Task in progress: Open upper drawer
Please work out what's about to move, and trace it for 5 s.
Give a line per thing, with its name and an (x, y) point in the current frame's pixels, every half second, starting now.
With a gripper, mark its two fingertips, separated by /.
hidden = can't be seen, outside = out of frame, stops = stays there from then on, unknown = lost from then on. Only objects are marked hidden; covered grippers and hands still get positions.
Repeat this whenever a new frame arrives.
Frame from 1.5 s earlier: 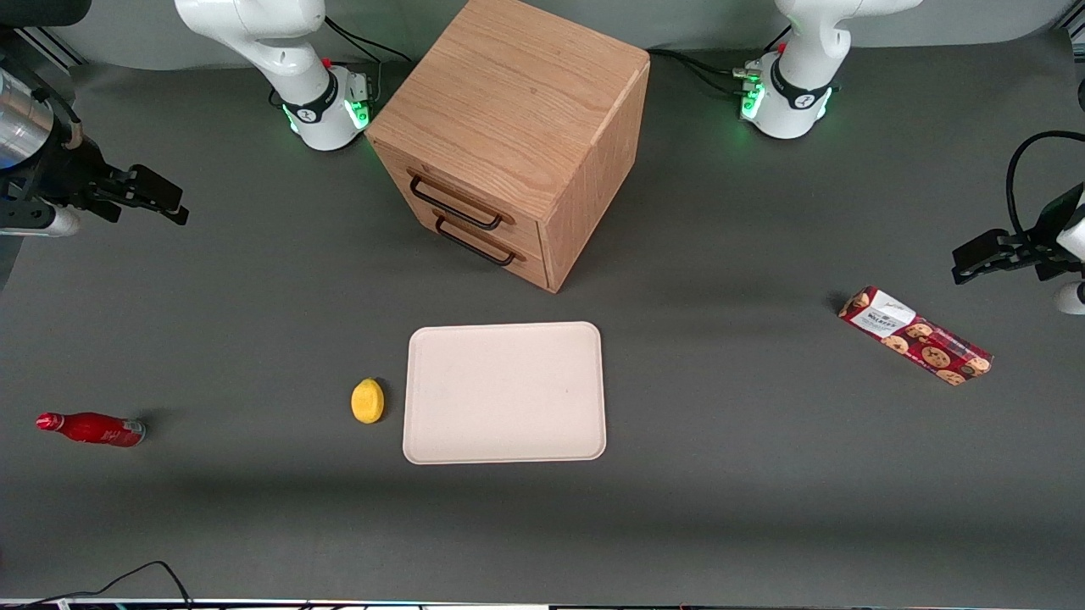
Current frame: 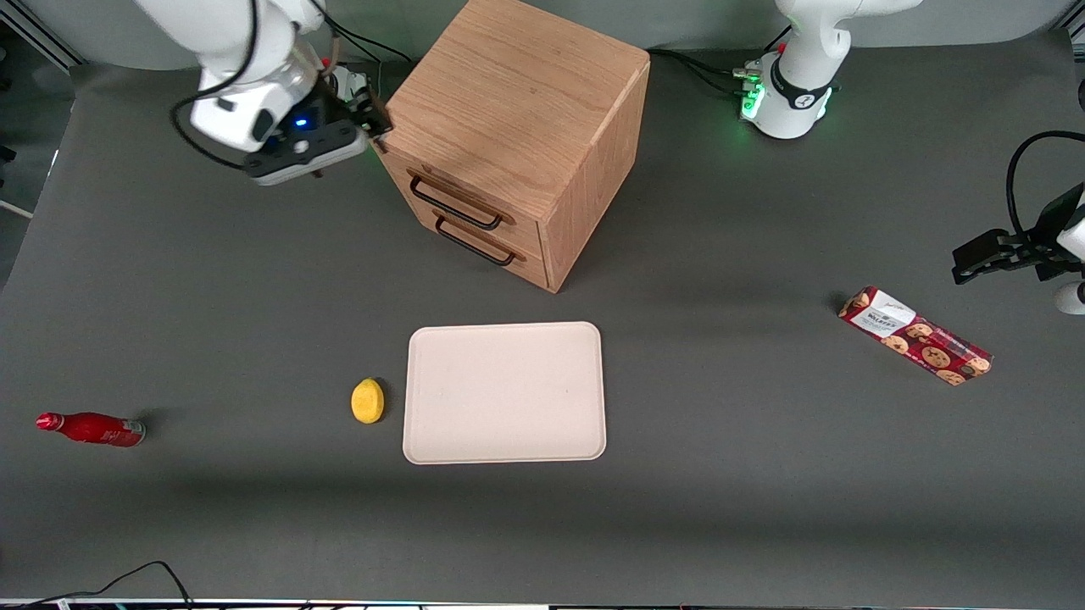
wooden upper drawer with black handle: (510, 132) (510, 132) (510, 132) (510, 132) (510, 132) (510, 132) (507, 137) (502, 145) (493, 157) (475, 185) (453, 217)
gripper: (321, 172)/(381, 150) (363, 181)/(410, 141) (390, 199)/(423, 149) (410, 241)/(441, 196) (418, 247)/(449, 204) (422, 248)/(452, 207) (428, 251)/(458, 210) (436, 264)/(466, 223) (422, 284)/(453, 244) (394, 312)/(425, 272) (365, 342)/(396, 301)

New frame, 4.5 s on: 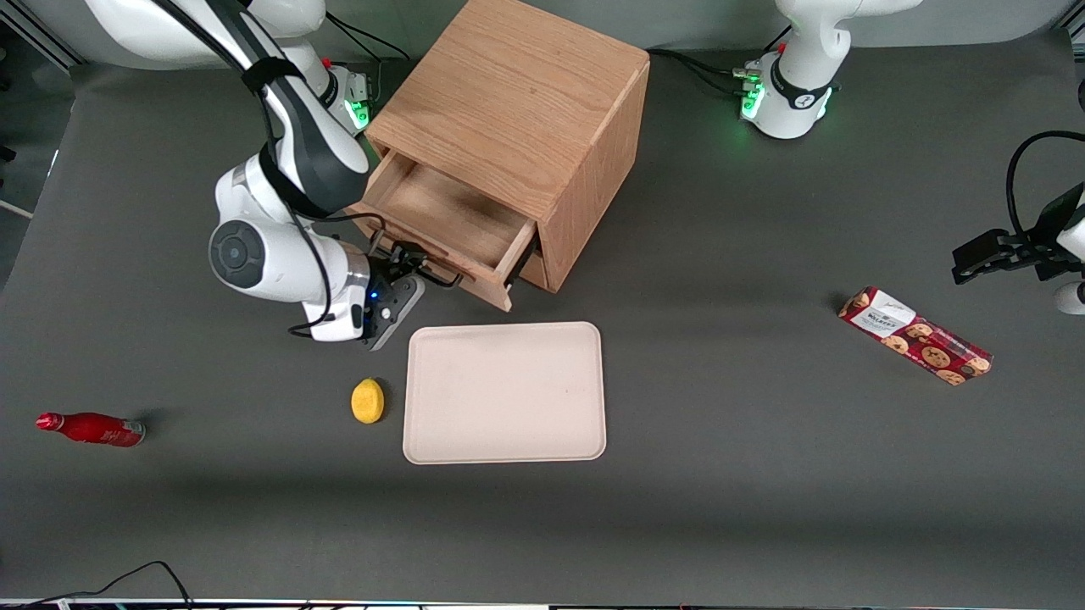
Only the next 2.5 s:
wooden upper drawer with black handle: (476, 183) (455, 214) (430, 251) (420, 264) stops
gripper: (396, 310)/(427, 270) (368, 339)/(399, 298) (320, 382)/(352, 339) (289, 390)/(323, 344) (197, 263)/(258, 229) (143, 166)/(204, 163)

